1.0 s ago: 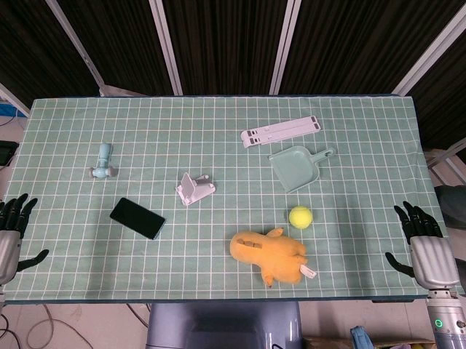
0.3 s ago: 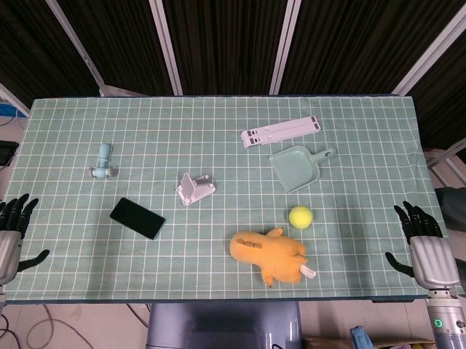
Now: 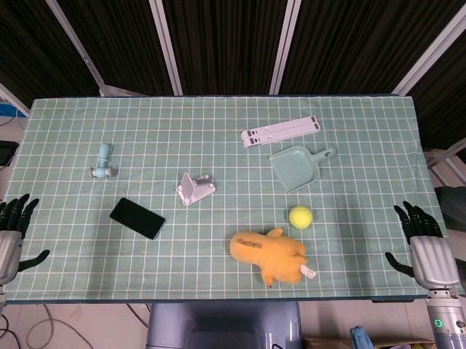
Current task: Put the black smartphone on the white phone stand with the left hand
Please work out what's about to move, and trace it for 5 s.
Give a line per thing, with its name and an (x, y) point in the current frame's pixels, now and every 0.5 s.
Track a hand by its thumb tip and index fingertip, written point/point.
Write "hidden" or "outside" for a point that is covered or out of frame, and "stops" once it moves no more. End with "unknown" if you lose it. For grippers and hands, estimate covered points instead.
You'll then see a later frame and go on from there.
black smartphone: (138, 218) (138, 218) (138, 218) (138, 218) (138, 218) (138, 218) (137, 219) (135, 220) (136, 219) (139, 215) (147, 200)
left robot hand: (49, 251)/(39, 199) (67, 247)/(74, 196) (83, 236)/(106, 190) (104, 233)/(129, 192) (118, 230)/(141, 198) (126, 230)/(148, 203) (129, 229)/(149, 205) (130, 229)/(149, 205) (130, 229)/(149, 205) (133, 226)/(150, 200) (145, 214)/(154, 184)

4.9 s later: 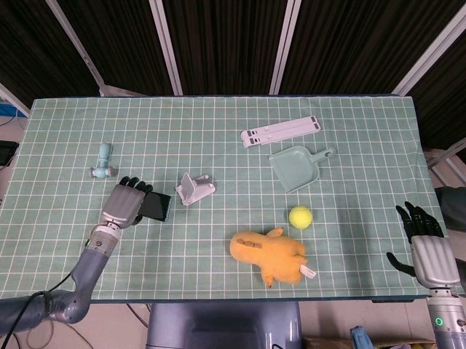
black smartphone: (144, 204) (158, 185) (176, 184) (184, 181) stops
left robot hand: (140, 217)/(152, 188) (165, 198)/(161, 168) (182, 198)/(175, 171) (191, 195)/(182, 170) (192, 194)/(182, 170) (193, 196)/(184, 171) (192, 197)/(183, 171) (189, 199)/(182, 170) (187, 197)/(178, 166) (177, 189)/(167, 155) (108, 218)/(106, 174)

